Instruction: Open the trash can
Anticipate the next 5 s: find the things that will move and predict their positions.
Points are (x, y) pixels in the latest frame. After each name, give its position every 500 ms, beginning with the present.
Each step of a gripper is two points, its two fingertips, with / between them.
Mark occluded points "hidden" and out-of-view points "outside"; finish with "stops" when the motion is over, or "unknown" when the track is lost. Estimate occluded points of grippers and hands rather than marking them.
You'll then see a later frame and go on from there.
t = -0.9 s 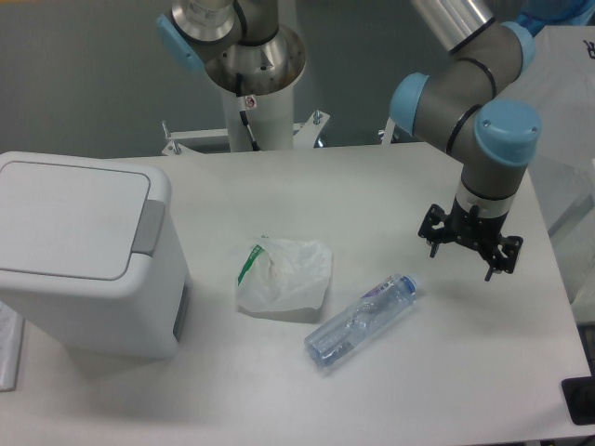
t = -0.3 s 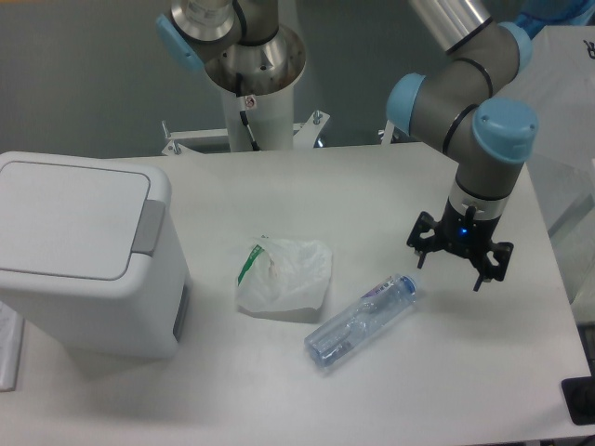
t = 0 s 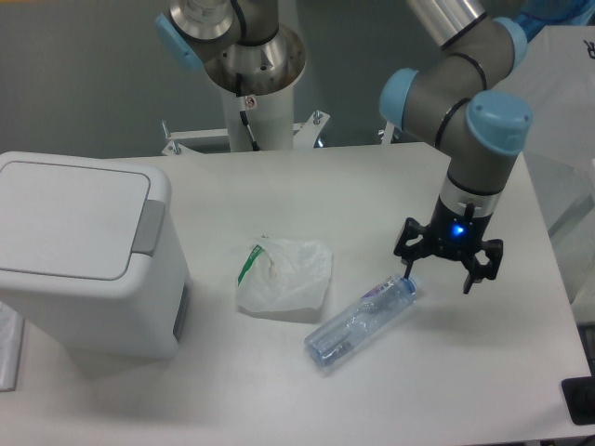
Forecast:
gripper: (467, 288)/(412, 275) (423, 288)/(366, 275) (367, 268)/(303, 252) (286, 258)/(220, 237) (233, 253)/(167, 228) (215, 254)/(151, 229) (222, 256)/(158, 232) (221, 256)/(157, 232) (261, 266)/(193, 244) (412, 304)/(343, 291) (490, 293)/(428, 283)

